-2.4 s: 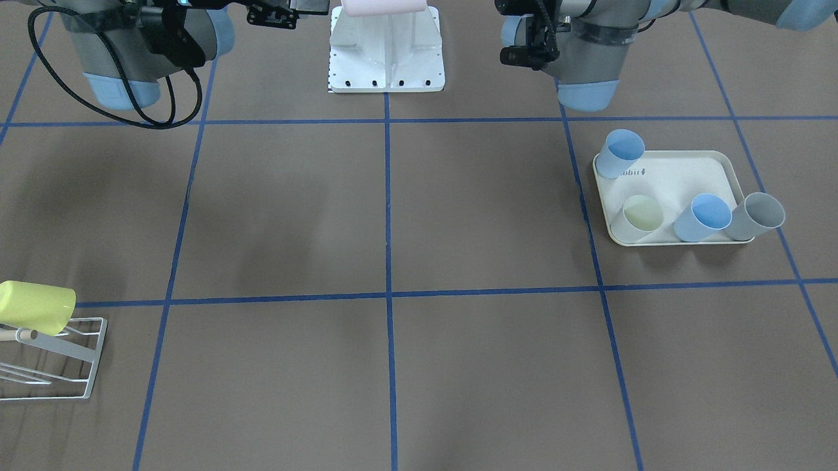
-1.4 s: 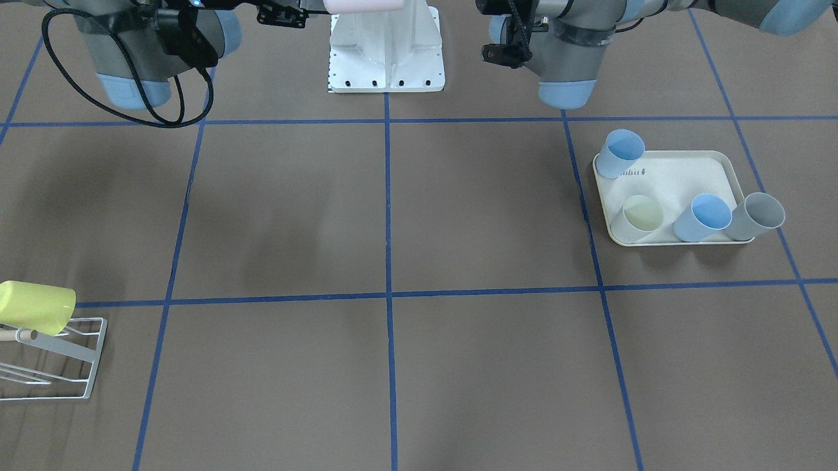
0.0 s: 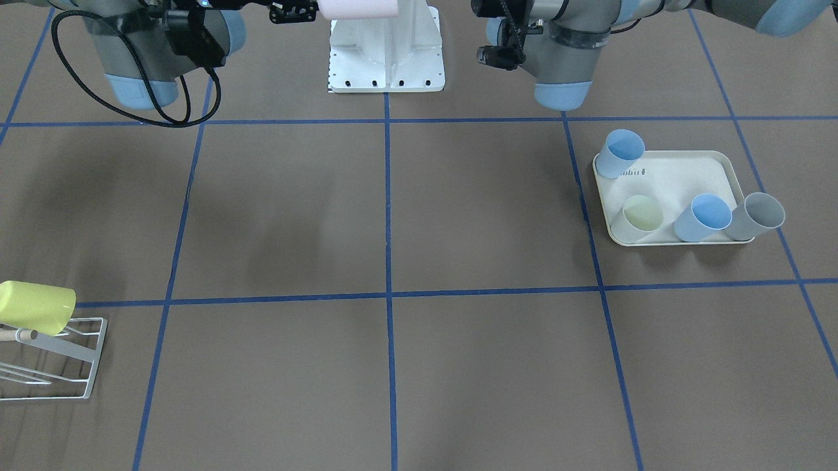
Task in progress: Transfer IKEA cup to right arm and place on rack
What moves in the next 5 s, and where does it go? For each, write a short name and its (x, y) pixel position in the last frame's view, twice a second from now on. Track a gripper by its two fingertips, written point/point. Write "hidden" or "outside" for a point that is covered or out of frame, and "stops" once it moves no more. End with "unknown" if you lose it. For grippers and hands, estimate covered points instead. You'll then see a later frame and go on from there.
pale pink cup: (357, 3) (355, 2) (307, 49) (242, 115) hidden hidden hidden hidden hidden hidden hidden
robot's left gripper: outside outside (418, 11)/outside (487, 94)/(489, 72) (553, 166)/(542, 150) (607, 201)/(590, 188) (633, 212)/(610, 202) stops
robot's right gripper: outside outside outside/(320, 28) (213, 104)/(205, 134) (64, 170)/(41, 191) outside outside outside outside outside outside

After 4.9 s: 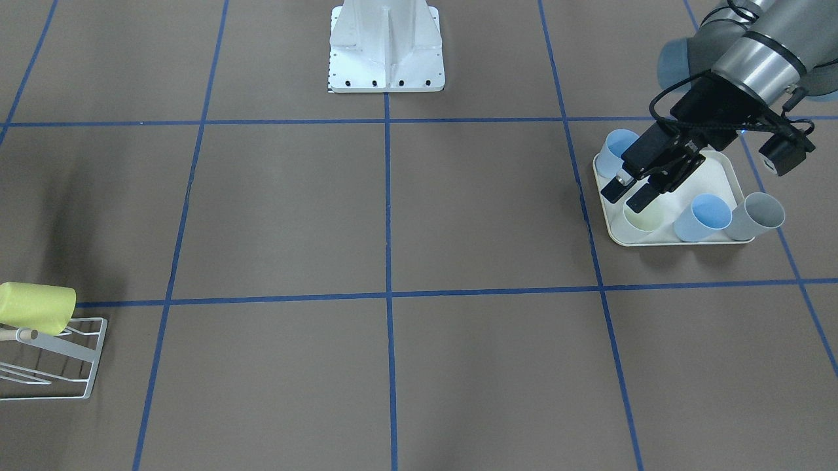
robot's left gripper: (631, 209)/(608, 199) (630, 209)/(607, 199) (629, 208)/(606, 198) (629, 206)/(606, 194) (628, 205)/(605, 194) (628, 205)/(605, 194) (627, 205)/(604, 194) (626, 203)/(603, 191) (626, 202)/(603, 190) (627, 201)/(604, 189) (654, 204)/(624, 191)

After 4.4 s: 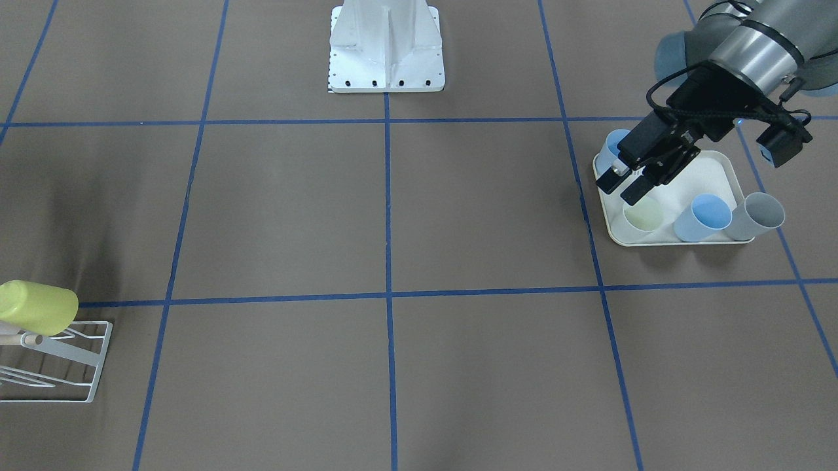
light blue cup: (619, 153) (619, 153) (619, 153) (619, 153) (619, 153) (619, 153) (610, 144) (600, 134) (539, 116) (461, 93) (413, 73)
grey cup: (756, 216) (756, 216) (756, 216) (756, 216) (756, 216) (756, 216) (746, 209) (736, 201) stops
robot's left gripper: (626, 202)/(603, 190) (641, 203)/(615, 190) (711, 199)/(668, 189) (752, 178)/(707, 174) (693, 161)/(652, 159) (663, 154)/(625, 152) (646, 153)/(627, 152) (622, 134)/(621, 134) (566, 123)/(565, 123) (480, 97)/(479, 96) (435, 78)/(434, 78)
robot's right gripper: outside outside outside (4, 282)/outside (13, 274)/outside (19, 265)/outside (19, 265)/outside (26, 269)/outside (96, 263)/(41, 262) (201, 216)/(150, 219) (268, 157)/(228, 173)

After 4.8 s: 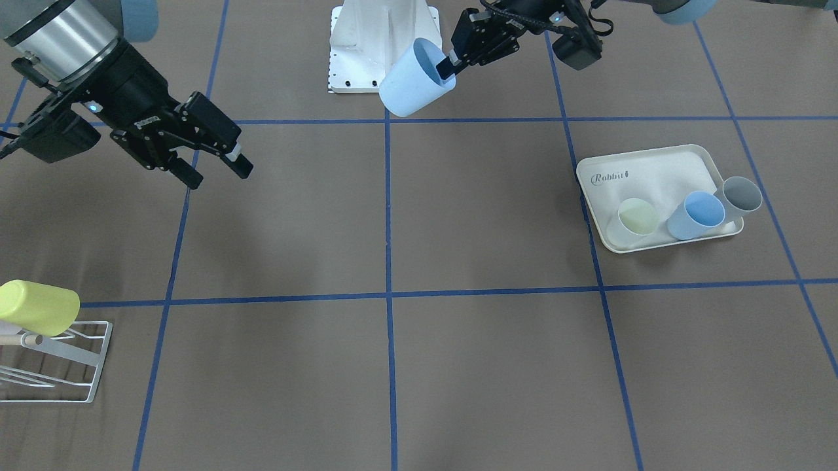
light blue cup: (415, 79) (409, 66) (403, 53) (400, 41) (409, 34) (408, 27) (397, 21) (386, 18) (376, 14) stops
robot's left gripper: (444, 76)/(443, 76) (425, 78)/(424, 78) (422, 66)/(422, 66) (426, 40)/(426, 39) (435, 29)/(435, 29) (428, 23)/(428, 23) (411, 14)/(411, 14) (401, 8)/(401, 8) (397, 5)/(397, 5) stops
robot's right gripper: (246, 177)/(200, 187) (278, 135)/(245, 158) (284, 80)/(263, 118) (287, 34)/(285, 84) (316, 2)/(322, 56) outside/(348, 37) outside/(356, 33) outside/(364, 30) outside/(368, 27) stops

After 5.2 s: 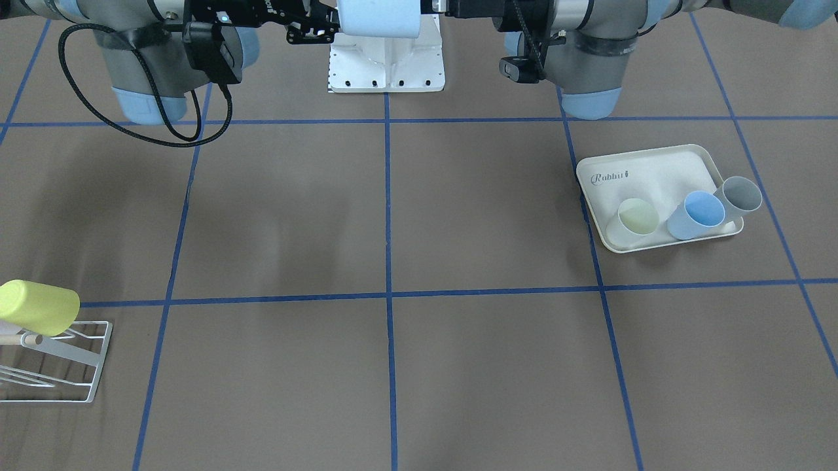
light blue cup: (380, 10) (342, 42) (258, 113) (164, 195) hidden hidden hidden hidden hidden hidden hidden
robot's left gripper: (400, 1)/(408, 2) (425, 19)/(440, 17) (465, 72)/(474, 60) (517, 131)/(508, 116) (592, 182)/(572, 170) (669, 216)/(640, 206) (745, 233)/(706, 226) (818, 229)/(765, 225) (832, 211)/(775, 211) (832, 204)/(775, 203) (831, 202)/(774, 201)
robot's right gripper: outside/(371, 21) outside/(351, 39) (267, 95)/(266, 128) (138, 183)/(123, 205) (2, 228)/outside outside outside outside outside outside outside

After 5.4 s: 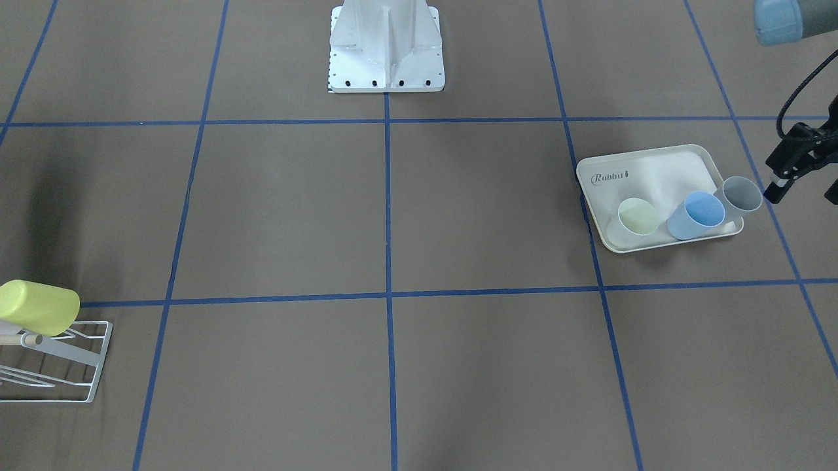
robot's left gripper: (830, 201)/(773, 200) (830, 200)/(773, 198) (830, 199)/(773, 197) (829, 196)/(772, 195) (837, 176)/(777, 174) outside/(786, 163) (823, 160)/(772, 161) (814, 158)/(767, 159) (817, 178)/(773, 180) (813, 195)/(771, 196) (790, 202)/(748, 202)

